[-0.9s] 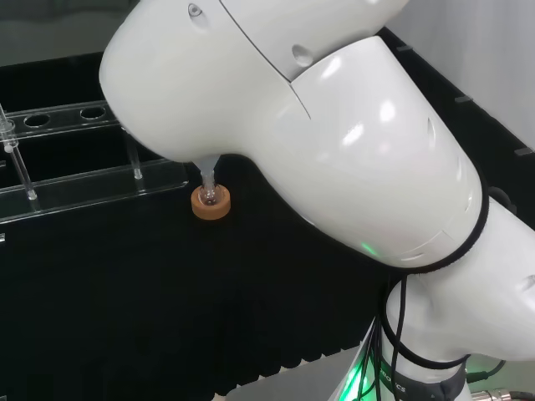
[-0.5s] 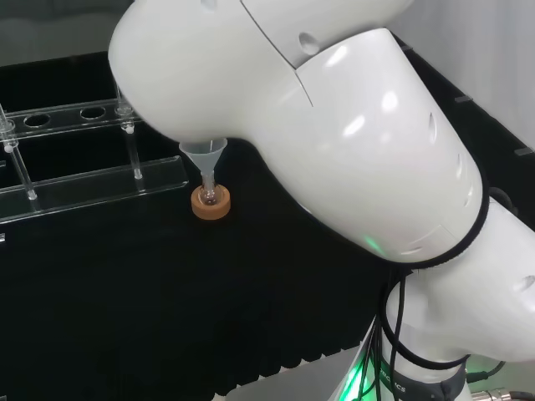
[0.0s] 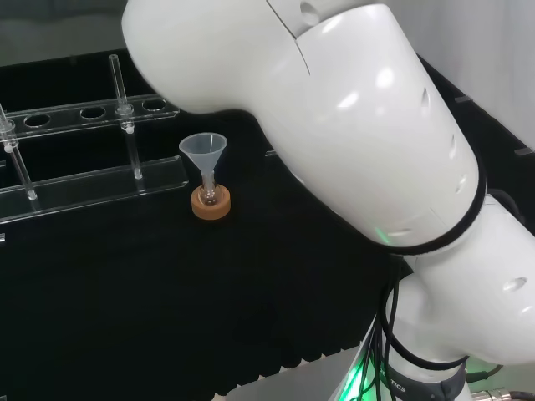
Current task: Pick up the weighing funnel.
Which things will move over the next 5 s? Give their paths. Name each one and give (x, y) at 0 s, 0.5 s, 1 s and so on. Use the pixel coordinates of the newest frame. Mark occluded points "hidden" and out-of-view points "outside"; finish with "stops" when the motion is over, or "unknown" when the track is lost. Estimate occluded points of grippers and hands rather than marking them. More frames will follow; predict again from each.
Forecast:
robot's hand: (278, 53) (290, 77) (288, 107) (285, 124) (295, 137) (300, 140) (301, 143) (302, 144) (305, 142) (299, 147) (292, 149)

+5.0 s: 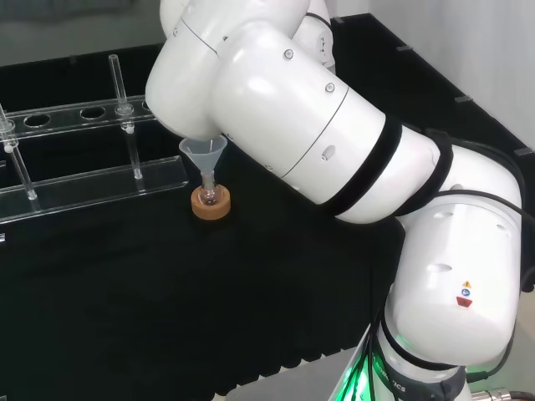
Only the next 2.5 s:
robot's hand: (292, 149) (295, 151) (297, 152) (299, 152) (300, 143) (301, 126)

